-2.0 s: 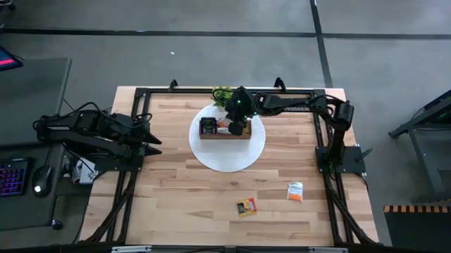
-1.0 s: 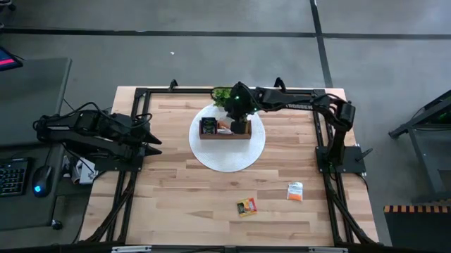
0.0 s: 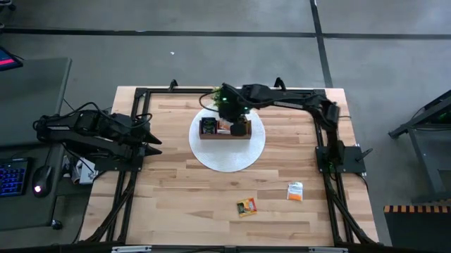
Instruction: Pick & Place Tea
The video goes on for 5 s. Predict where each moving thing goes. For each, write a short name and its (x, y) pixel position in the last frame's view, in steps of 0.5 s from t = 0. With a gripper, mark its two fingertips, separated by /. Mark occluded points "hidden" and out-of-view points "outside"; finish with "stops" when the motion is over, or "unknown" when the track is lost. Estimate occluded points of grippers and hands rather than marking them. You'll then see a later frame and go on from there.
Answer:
robot's right gripper: (228, 121)/(228, 121) (222, 116)/(222, 116) (227, 122)/(227, 122) (222, 121)/(222, 121) (220, 122)/(219, 120) (227, 125)/(225, 118) (225, 125)/(223, 117) (236, 126)/(235, 118) (263, 137)/(263, 129) (284, 162)/(286, 154) (291, 183)/(291, 176)

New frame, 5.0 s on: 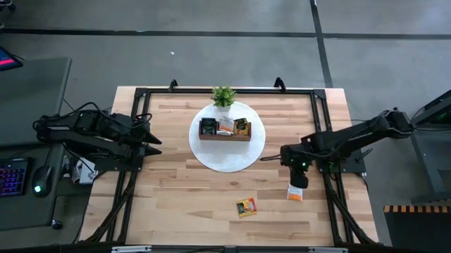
robot's right gripper: (291, 183)/(291, 176) (292, 185)/(292, 178) (292, 187)/(291, 180) (291, 188)/(290, 181) (287, 186)/(286, 178) (287, 186)/(287, 179) (287, 182)/(286, 179) (282, 179)/(282, 179) (268, 161)/(268, 161) (244, 144)/(244, 144) (221, 138)/(221, 138)

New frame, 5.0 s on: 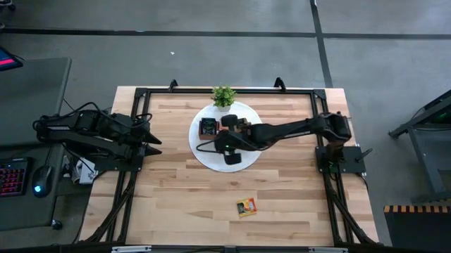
robot's right gripper: (221, 138)/(221, 138) (216, 136)/(216, 136) (220, 126)/(220, 126) (219, 125)/(219, 125) (219, 126)/(219, 126) (219, 131)/(219, 128) (220, 140)/(220, 132) (230, 158)/(229, 149) (240, 190)/(238, 181) (249, 211)/(245, 200) (244, 218)/(240, 206)

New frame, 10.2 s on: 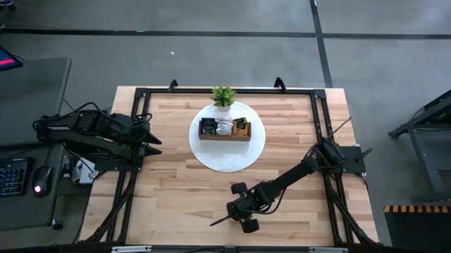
yellow tea packet: hidden hidden hidden (230, 164) (241, 143) (242, 128) (240, 125) stops
robot's right gripper: (239, 211)/(239, 210) (233, 194)/(233, 194) (227, 174)/(227, 174) (229, 157)/(229, 157) (240, 136)/(240, 136) (242, 121)/(242, 121) (243, 116)/(243, 116) (241, 119)/(241, 119) (239, 120)/(239, 120) (236, 123)/(237, 123) (232, 127)/(238, 123)

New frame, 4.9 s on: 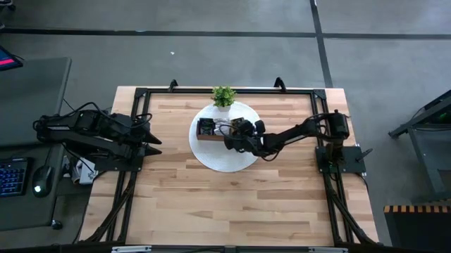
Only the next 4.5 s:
robot's right gripper: (233, 126)/(238, 124) (234, 127)/(241, 122) (245, 132)/(250, 125) (268, 142)/(269, 142) (280, 140)/(280, 140) (284, 139)/(284, 139) (283, 146)/(283, 146) stops

